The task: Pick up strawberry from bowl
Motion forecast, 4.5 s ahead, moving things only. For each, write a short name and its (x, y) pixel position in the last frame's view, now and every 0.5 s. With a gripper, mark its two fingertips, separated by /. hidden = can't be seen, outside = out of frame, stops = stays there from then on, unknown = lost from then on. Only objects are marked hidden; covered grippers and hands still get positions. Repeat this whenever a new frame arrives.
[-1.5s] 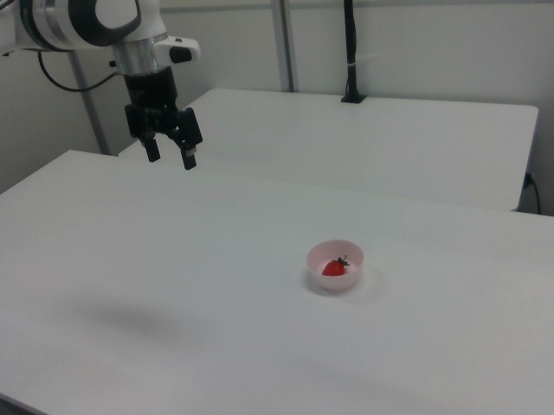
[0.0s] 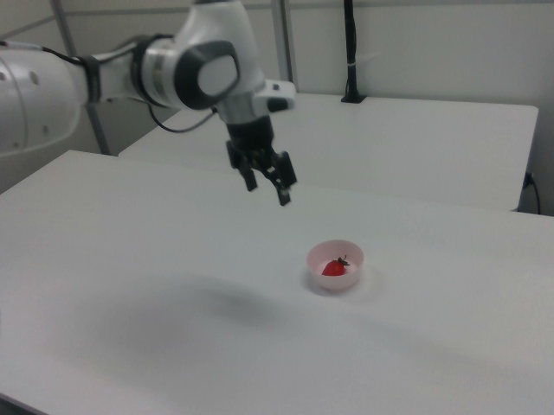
red strawberry: (334, 269) (334, 269) (334, 267) (334, 262) (333, 257) (345, 263) (370, 283) (377, 303) (376, 317) (373, 321)
black robot gripper: (253, 189)/(284, 204) (292, 222)/(317, 236) (318, 243)/(338, 256) (323, 244)/(340, 256) (327, 246)/(343, 256) (340, 256)/(356, 265) (362, 276)/(382, 284) (353, 273)/(387, 283) (304, 245)/(347, 255) (213, 189)/(249, 197)

